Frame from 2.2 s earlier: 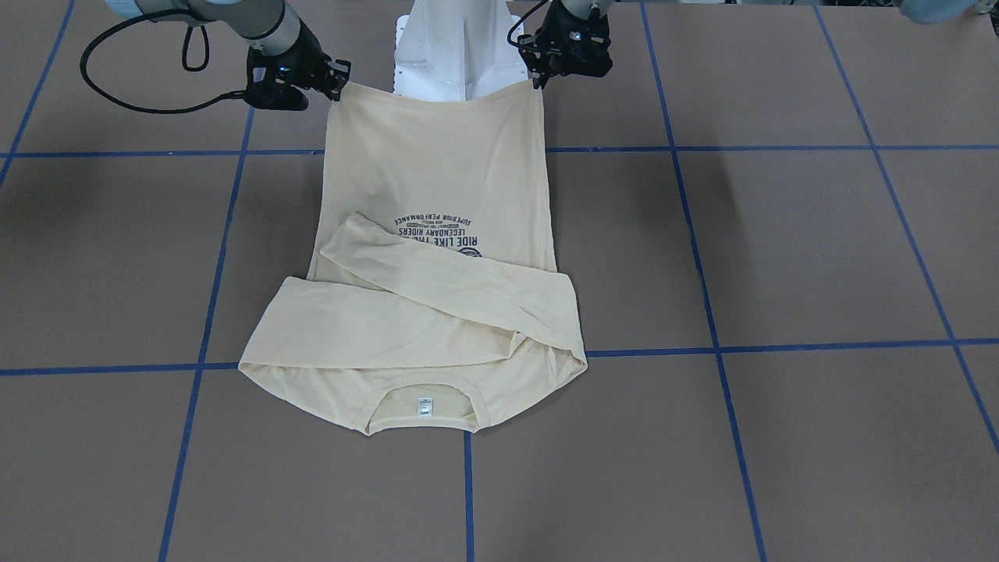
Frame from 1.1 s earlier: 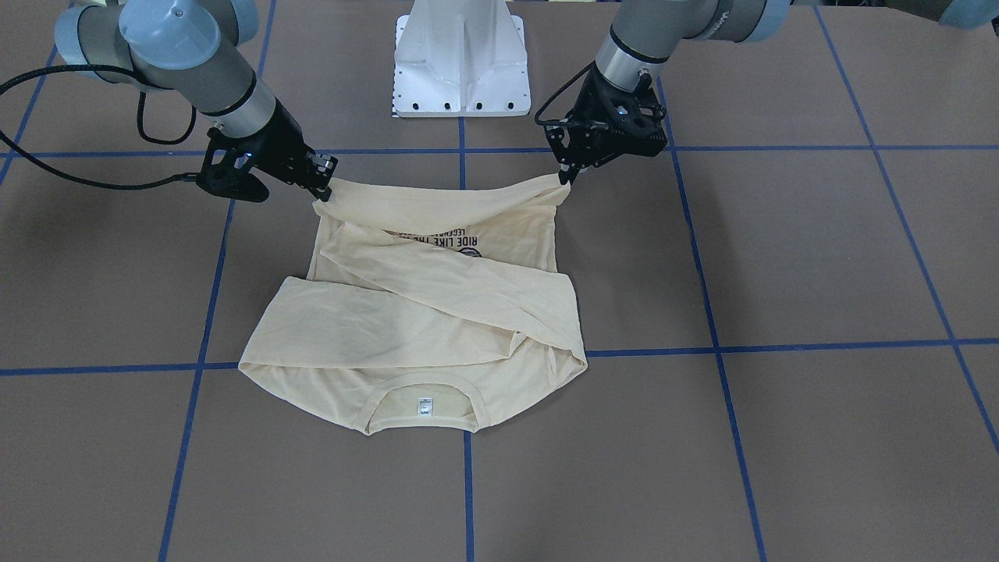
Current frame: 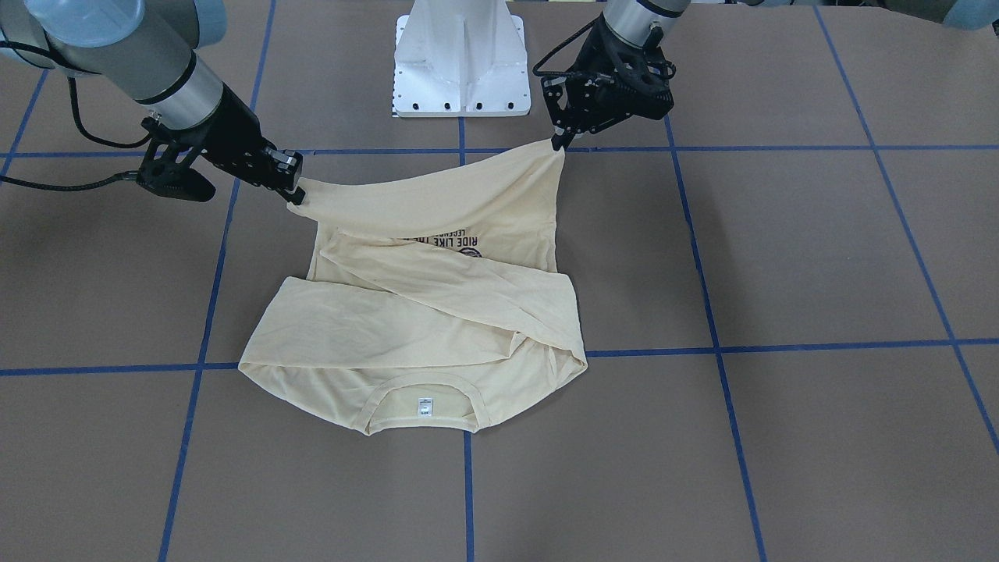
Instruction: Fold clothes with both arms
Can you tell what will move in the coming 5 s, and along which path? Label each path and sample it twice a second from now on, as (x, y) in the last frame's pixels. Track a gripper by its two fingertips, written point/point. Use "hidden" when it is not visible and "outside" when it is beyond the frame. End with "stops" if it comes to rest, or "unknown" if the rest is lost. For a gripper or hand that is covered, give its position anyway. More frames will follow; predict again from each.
cream long-sleeved shirt: (425, 308) (423, 317) (422, 327) stops
robot's left gripper: (558, 150)/(556, 150) (571, 186)/(570, 186) (565, 272)/(563, 272) (565, 338)/(563, 338) (563, 375)/(562, 375) (572, 382)/(571, 382) (568, 382)/(567, 382) (577, 381)/(551, 379) (610, 365)/(556, 358) (616, 344)/(561, 335) (614, 339)/(558, 330)
robot's right gripper: (301, 201)/(300, 201) (278, 231)/(277, 231) (286, 302)/(286, 302) (289, 340)/(288, 340) (288, 355)/(287, 355) (288, 363)/(287, 363) (292, 363)/(291, 363) (301, 367)/(280, 360) (308, 352)/(257, 341) (329, 282)/(281, 271) (349, 262)/(304, 250)

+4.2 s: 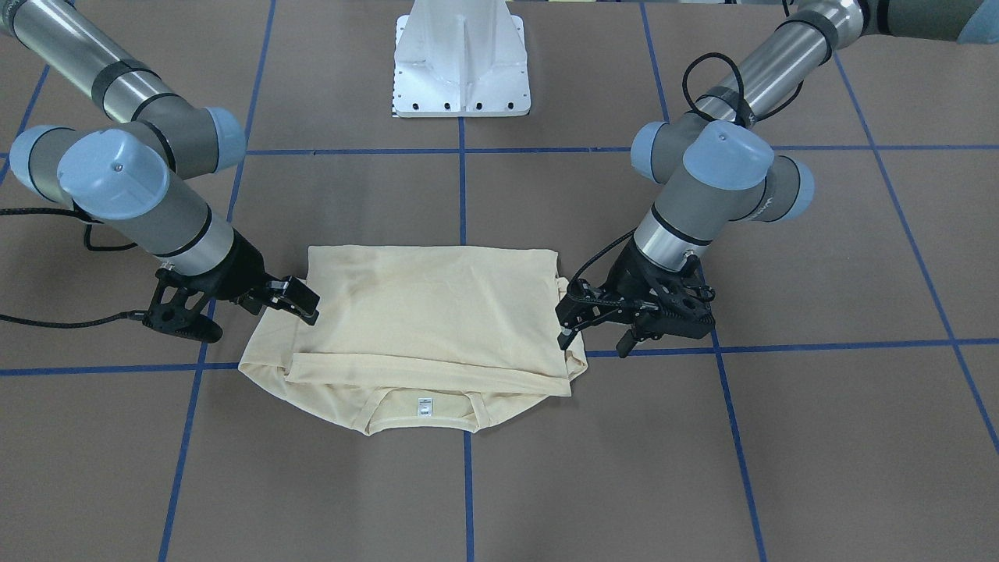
robot's right gripper: (314, 322)/(262, 313) (340, 269)/(294, 256) (348, 261)/(303, 248) (345, 257)/(305, 245) (330, 244)/(322, 242) (327, 238)/(327, 238) (337, 242)/(320, 236) (341, 249)/(304, 236) (333, 255)/(306, 245) (323, 250)/(320, 249) (330, 238)/(328, 237)

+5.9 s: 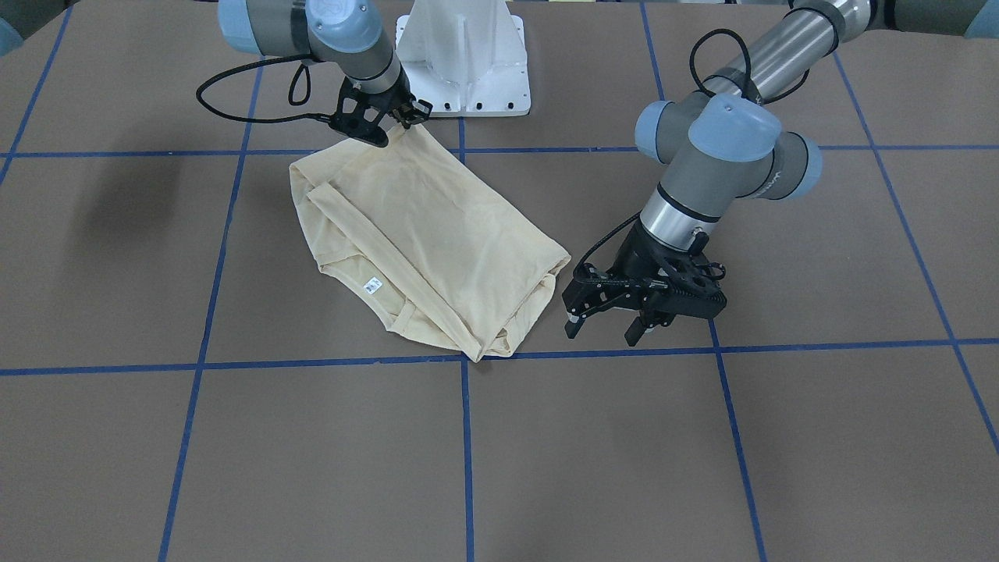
robot's left gripper: (625, 343)/(570, 335) (627, 343)/(571, 334) (624, 310)/(571, 300) (576, 243)/(527, 241) (571, 238)/(524, 240) (582, 251)/(536, 254) (579, 256)/(541, 259) (574, 259)/(544, 260) (571, 262)/(545, 264) (560, 263)/(552, 263) (554, 265)/(553, 265)
robot's right gripper: (407, 125)/(405, 124) (430, 113)/(415, 108) (424, 166)/(378, 153) (378, 218)/(326, 206) (371, 230)/(319, 218) stops

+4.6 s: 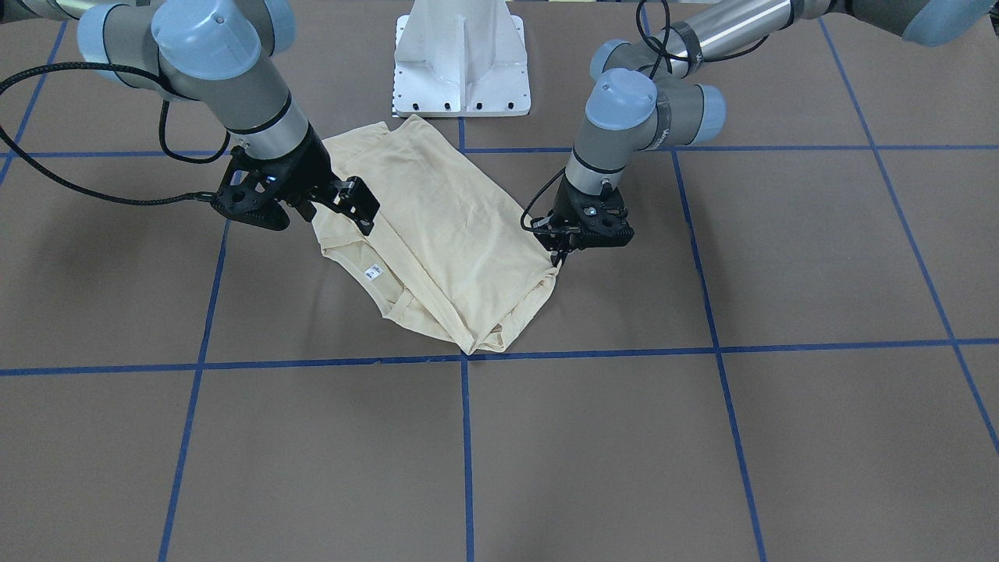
cream long-sleeved shirt: (439, 237) (436, 239) (439, 254) (444, 272) (449, 290) (452, 295) stops
robot's left gripper: (557, 263)/(555, 263) (552, 269)/(551, 269) (550, 314)/(549, 314) (543, 363)/(541, 363) (533, 392)/(531, 392) (547, 403)/(528, 404) (625, 406)/(566, 406) (674, 369)/(616, 365) (686, 346)/(629, 339) stops
robot's right gripper: (368, 231)/(315, 219) (365, 232)/(312, 220) (361, 234)/(308, 221) (356, 236)/(304, 222) (353, 238)/(301, 225) (355, 243)/(302, 229) (365, 246)/(310, 238) (407, 232)/(352, 232) (432, 208)/(379, 207) (439, 219)/(389, 214) (429, 213)/(379, 208)

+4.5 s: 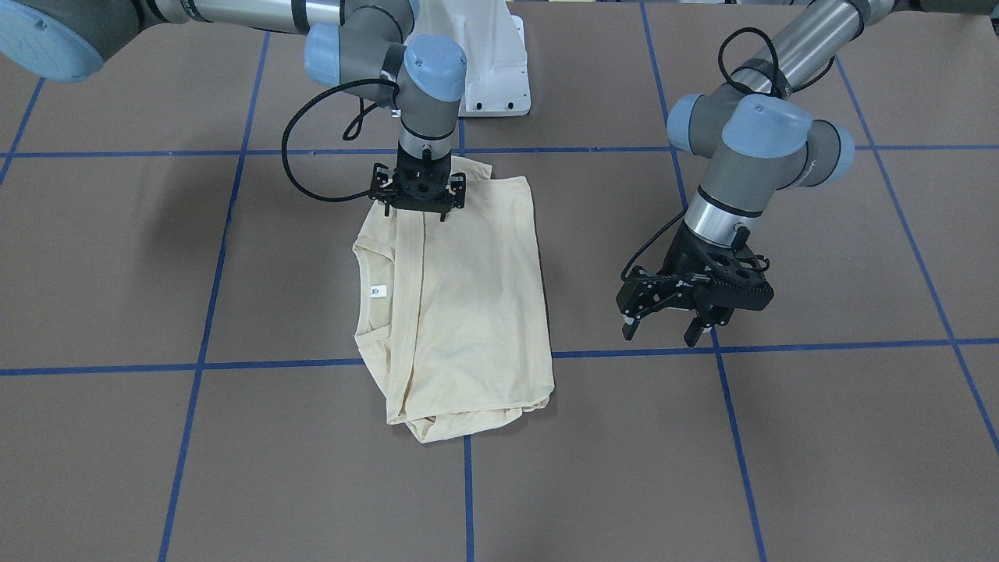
robot's right gripper: (440, 219)/(390, 214) (429, 213)/(379, 208) (419, 204)/(370, 199) (422, 199)/(372, 194) (423, 193)/(373, 190) (422, 193)/(373, 190) (409, 195)/(359, 192) (394, 199)/(343, 196) (395, 199)/(345, 196) (412, 197)/(362, 200) (416, 191)/(372, 196)

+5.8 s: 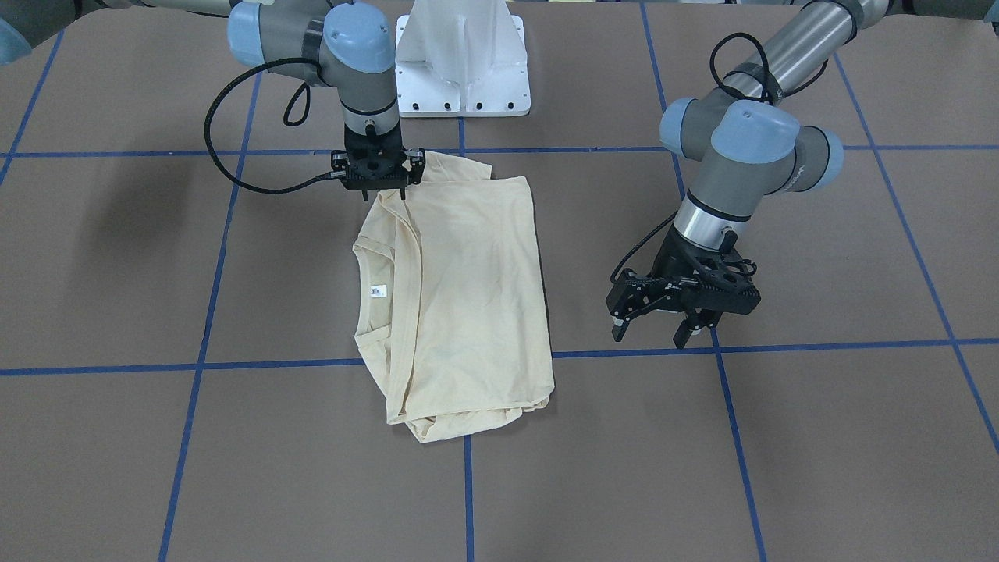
robot's left gripper: (674, 346)/(617, 339) (673, 345)/(616, 338) (673, 345)/(616, 337) (673, 345)/(616, 337) (672, 345)/(615, 337) (672, 345)/(615, 337) (672, 345)/(615, 337) (669, 343)/(613, 335) (664, 339)/(608, 330) (643, 310)/(591, 299) (586, 232)/(541, 225)
robot's right gripper: (402, 197)/(369, 198) (398, 200)/(369, 201) (389, 198)/(380, 198) (384, 197)/(383, 197) (375, 191)/(374, 191) (359, 179)/(358, 179) (365, 177)/(353, 175) (386, 187)/(335, 182) (399, 212)/(340, 213) (411, 209)/(354, 214) (405, 199)/(355, 202)

